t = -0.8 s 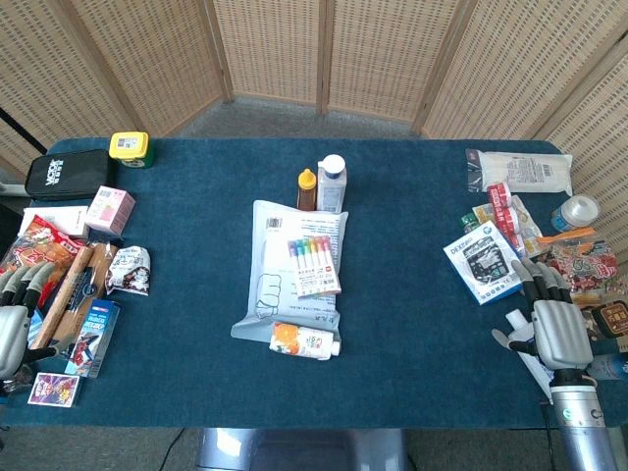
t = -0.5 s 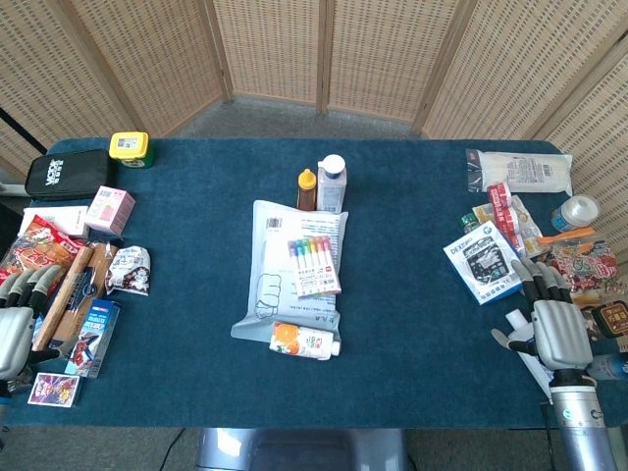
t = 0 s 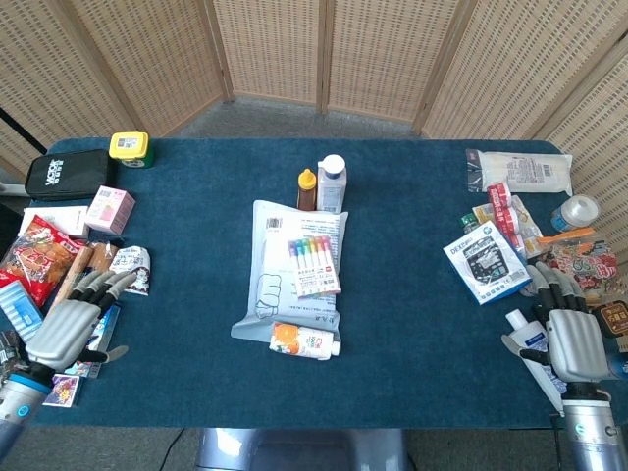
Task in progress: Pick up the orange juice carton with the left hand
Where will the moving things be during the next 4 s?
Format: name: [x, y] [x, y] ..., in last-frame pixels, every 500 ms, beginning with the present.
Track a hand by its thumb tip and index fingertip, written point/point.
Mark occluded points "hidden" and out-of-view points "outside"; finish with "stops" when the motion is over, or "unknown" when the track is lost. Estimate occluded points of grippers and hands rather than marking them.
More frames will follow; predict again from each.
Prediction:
orange juice carton: [304, 341] [304, 341] [304, 341] [304, 341] [304, 341] [301, 347] [293, 351] [286, 332] [251, 261]
left robot hand: [127, 348]/[134, 276] [185, 356]/[210, 291] [237, 363]/[275, 304] [267, 367]/[304, 312] [285, 378]/[322, 324] [292, 378]/[323, 335] [294, 367]/[314, 339] [287, 349]/[298, 315] [252, 281]/[267, 240]
right robot hand: [503, 337]/[528, 266] [527, 351]/[548, 271] [548, 362]/[566, 275] [557, 364]/[577, 277] [565, 366]/[588, 281] [572, 369]/[596, 284] [575, 366]/[600, 282] [573, 364]/[600, 280] [557, 362]/[580, 277]

